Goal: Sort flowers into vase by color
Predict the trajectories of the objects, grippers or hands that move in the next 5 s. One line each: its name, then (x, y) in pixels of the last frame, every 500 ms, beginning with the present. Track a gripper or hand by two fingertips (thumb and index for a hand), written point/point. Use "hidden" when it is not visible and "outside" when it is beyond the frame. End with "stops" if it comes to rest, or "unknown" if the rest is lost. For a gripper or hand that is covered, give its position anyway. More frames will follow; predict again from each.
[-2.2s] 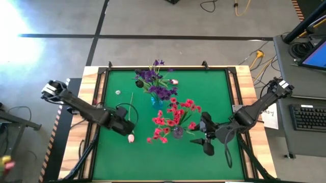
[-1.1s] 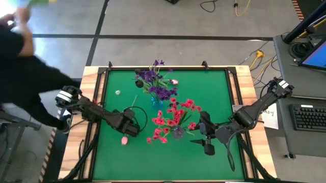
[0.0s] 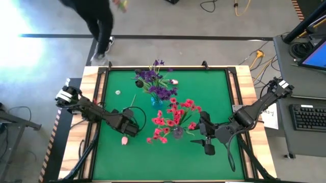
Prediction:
pale pink tulip: (129, 123) (127, 124) (122, 130) (115, 120) (121, 114) (132, 106) (138, 103) (139, 106) (146, 99) (158, 84) (179, 57)
red and yellow bouquet: (121, 3) hidden hidden hidden hidden hidden hidden hidden hidden hidden (56, 19)
hand on the right: (115, 3)/(118, 4) outside outside outside outside outside outside outside outside outside (103, 21)/(107, 22)
robot's left gripper: (125, 118)/(129, 121) (126, 120)/(126, 120) (125, 130)/(125, 130) (118, 117)/(118, 117) (121, 112)/(121, 112) (134, 106)/(134, 106) (140, 102)/(140, 102) (142, 103)/(142, 103) (142, 99)/(143, 102) (133, 79)/(134, 89) (136, 88)/(137, 98)
robot's right gripper: (191, 141)/(190, 131) (191, 141)/(190, 131) (194, 142)/(191, 131) (192, 134)/(190, 122) (187, 120)/(187, 107) (165, 114)/(165, 104) (146, 109)/(146, 102) (143, 98)/(142, 95) (143, 96)/(143, 96) (164, 72)/(164, 72) (176, 57)/(176, 57)

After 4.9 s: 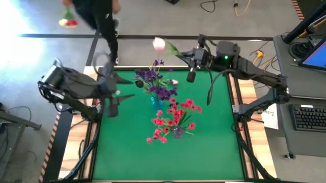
pale pink tulip: (179, 55) (182, 65) (192, 76) (204, 93) (214, 113) (201, 130) (189, 148) (177, 155) (169, 147) (168, 144) (168, 141)
red and yellow bouquet: (68, 17) (33, 22) hidden hidden hidden hidden hidden hidden hidden hidden hidden
hand on the left: (70, 6)/(66, 7) (40, 13)/(36, 15) outside outside outside outside outside outside outside outside outside
hand on the right: (114, 12)/(117, 13) (49, 47)/(53, 51) (1, 59)/(2, 65) outside outside outside outside outside outside outside outside
robot's left gripper: (133, 84)/(134, 94) (143, 101)/(143, 110) (153, 97)/(154, 107) (152, 103)/(151, 112) (148, 120)/(146, 129) (166, 130)/(164, 140) (170, 134)/(169, 144) (169, 140)/(166, 150) (174, 134)/(172, 144) (177, 139)/(175, 148) (175, 141)/(175, 142)
robot's right gripper: (175, 56)/(175, 56) (185, 61)/(185, 61) (183, 74)/(183, 74) (195, 85)/(195, 85) (205, 109)/(205, 109) (212, 138)/(212, 138) (188, 155)/(188, 155) (168, 148)/(168, 148) (164, 144)/(164, 144) (160, 144)/(160, 144) (162, 146)/(162, 146)

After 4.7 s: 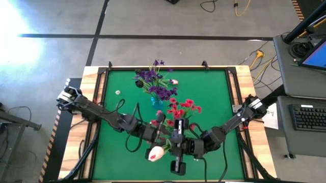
pale pink tulip: (168, 144) (169, 138) (177, 139) (175, 134) (177, 136) (183, 130) (188, 123) (189, 120) (189, 118) (187, 119) (185, 120)
robot's left gripper: (177, 139)/(175, 146) (174, 142)/(174, 142) (175, 135)/(175, 135) (174, 133)/(174, 133) (174, 133)/(174, 134) (167, 130)/(166, 137) (157, 123)/(156, 131) (152, 122)/(151, 130) (152, 122)/(151, 130) (153, 123)/(151, 131) (153, 120)/(152, 128)
robot's right gripper: (160, 144)/(160, 144) (161, 138)/(161, 138) (165, 135)/(167, 131) (174, 140)/(176, 134) (175, 133)/(175, 133) (184, 133)/(184, 133) (192, 127)/(192, 126) (191, 124)/(191, 124) (188, 119)/(188, 119) (183, 120)/(183, 120) (183, 119)/(183, 119)

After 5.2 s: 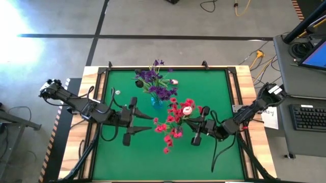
pale pink tulip: (184, 120) (182, 122) (181, 123) (181, 124) (181, 125) (184, 131) (192, 133) (195, 131) (190, 130) (185, 128) (183, 127)
robot's right gripper: (183, 119)/(183, 119) (182, 121)/(182, 121) (182, 122)/(182, 121) (182, 123)/(182, 122) (181, 124)/(182, 122) (180, 127)/(182, 119) (180, 125)/(183, 117) (181, 123)/(182, 119) (177, 126)/(177, 126) (175, 122)/(175, 122) (174, 122)/(174, 122)

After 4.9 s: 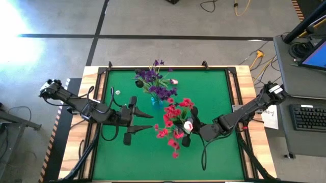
robot's left gripper: (153, 118)/(152, 126) (153, 118)/(152, 126) (153, 118)/(152, 126) (153, 119)/(152, 127) (156, 131)/(155, 139) (151, 137)/(151, 144) (157, 133)/(160, 143) (170, 126)/(173, 138) (171, 127)/(174, 140) (175, 127)/(179, 142) (176, 126)/(180, 140)

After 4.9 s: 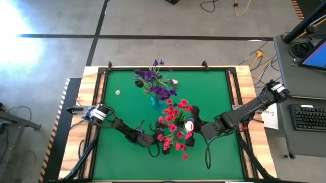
pale pink tulip: (184, 128) (184, 128) (184, 128) (184, 127) (184, 126) (184, 126) (183, 125) (183, 125) (183, 124) (182, 123) (181, 121)

